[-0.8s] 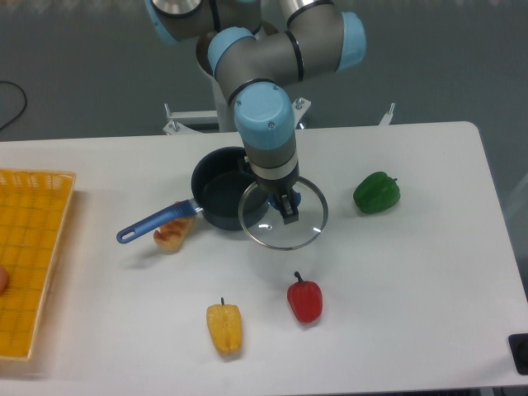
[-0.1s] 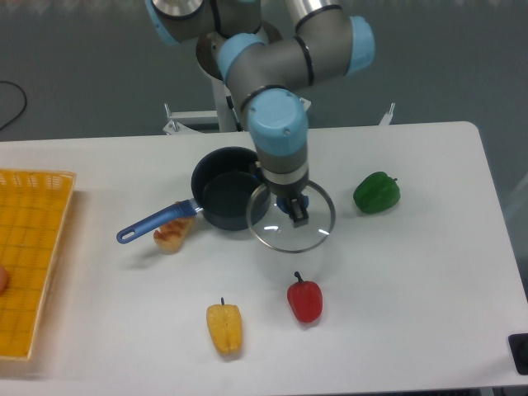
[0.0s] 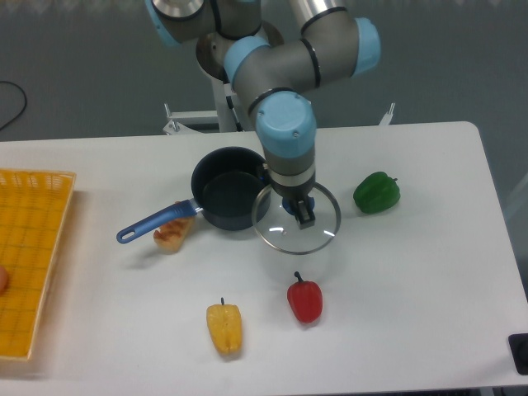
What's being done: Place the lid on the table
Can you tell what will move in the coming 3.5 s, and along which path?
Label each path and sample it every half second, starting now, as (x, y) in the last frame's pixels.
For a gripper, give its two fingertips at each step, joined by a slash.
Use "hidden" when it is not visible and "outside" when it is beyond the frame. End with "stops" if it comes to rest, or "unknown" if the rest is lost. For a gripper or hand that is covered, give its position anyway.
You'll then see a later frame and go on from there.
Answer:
glass lid with blue knob: (296, 217) (306, 229) (311, 238) (315, 236) (313, 235) (309, 236) (307, 238) (306, 240)
gripper: (301, 220)/(291, 193) (312, 231)/(301, 204) (316, 242)/(306, 215) (320, 241)/(311, 213) (318, 241)/(309, 214) (313, 243)/(304, 215) stops

